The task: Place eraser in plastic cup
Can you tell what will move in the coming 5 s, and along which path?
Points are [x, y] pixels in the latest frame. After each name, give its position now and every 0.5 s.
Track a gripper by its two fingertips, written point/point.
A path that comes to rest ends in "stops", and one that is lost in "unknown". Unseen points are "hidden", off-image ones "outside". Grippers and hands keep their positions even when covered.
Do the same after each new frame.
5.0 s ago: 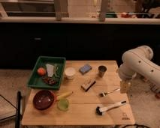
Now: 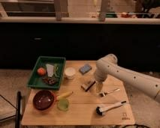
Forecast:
whiteboard eraser: [88, 85] [88, 85] [88, 85] [88, 85] [88, 85] [88, 85] [88, 85] [89, 84] [89, 83] [89, 83] [89, 82]
robot's right gripper: [99, 92]/[95, 77] [98, 92]/[95, 78] [97, 93]/[94, 79] [97, 92]/[93, 78] [96, 91]/[91, 77] [95, 90]/[87, 77] [94, 90]/[84, 78] [93, 90]/[85, 80] [91, 87]/[88, 84] [91, 85]/[90, 84] [92, 83]/[90, 81]

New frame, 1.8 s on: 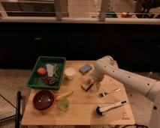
whiteboard eraser: [88, 85] [88, 85] [88, 85] [89, 85] [89, 84] [89, 83] [89, 82] [88, 82] [87, 83] [85, 83] [83, 84]
robot's right gripper: [96, 92]/[92, 77] [95, 91]/[88, 77] [94, 90]/[85, 77] [93, 91]/[84, 79] [92, 88]/[87, 83] [91, 85]/[90, 85] [91, 83]/[91, 83] [92, 85]/[87, 80] [87, 84]/[85, 81] [86, 84]/[84, 82] [87, 85]/[82, 81]

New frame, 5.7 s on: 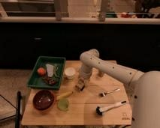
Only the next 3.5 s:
whiteboard eraser: [81, 84] [82, 85] [75, 86] [72, 89] [67, 95] [64, 100] [63, 102] [62, 103]
robot's right gripper: [86, 87]/[80, 82] [88, 88]/[78, 81] [78, 86]/[75, 84] [74, 88]/[73, 88] [69, 93]/[68, 93] [65, 98]/[64, 98] [65, 101]/[63, 100] [69, 102]/[57, 101]

